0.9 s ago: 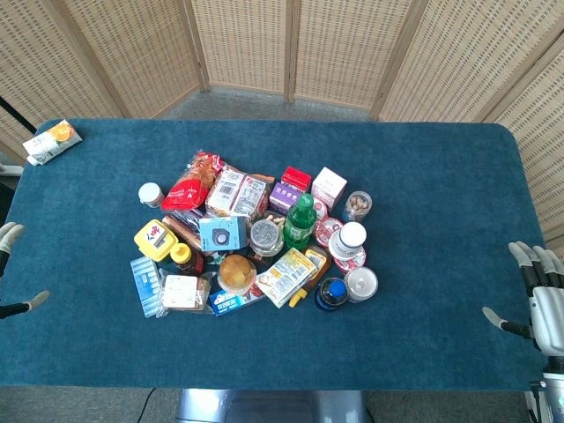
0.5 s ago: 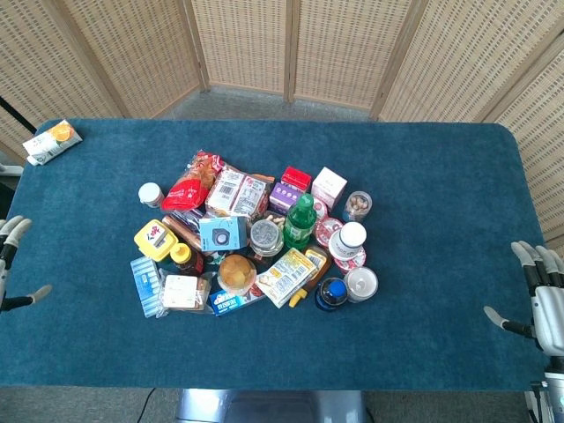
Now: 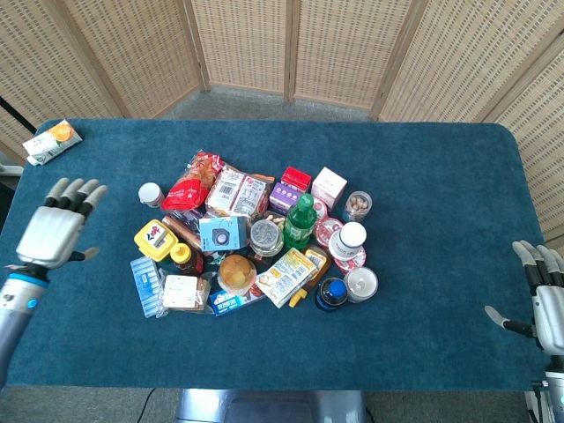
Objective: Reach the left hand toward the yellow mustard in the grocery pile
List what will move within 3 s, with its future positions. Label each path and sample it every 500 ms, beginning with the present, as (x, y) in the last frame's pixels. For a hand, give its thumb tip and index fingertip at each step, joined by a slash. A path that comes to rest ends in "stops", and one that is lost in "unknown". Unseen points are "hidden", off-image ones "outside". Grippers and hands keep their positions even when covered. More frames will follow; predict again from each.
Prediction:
left robot hand: (97, 249)/(106, 187) (131, 250)/(143, 194) (140, 246)/(152, 196) (144, 247)/(157, 199) (148, 244)/(160, 200) (152, 245)/(162, 197) (152, 245)/(163, 197)

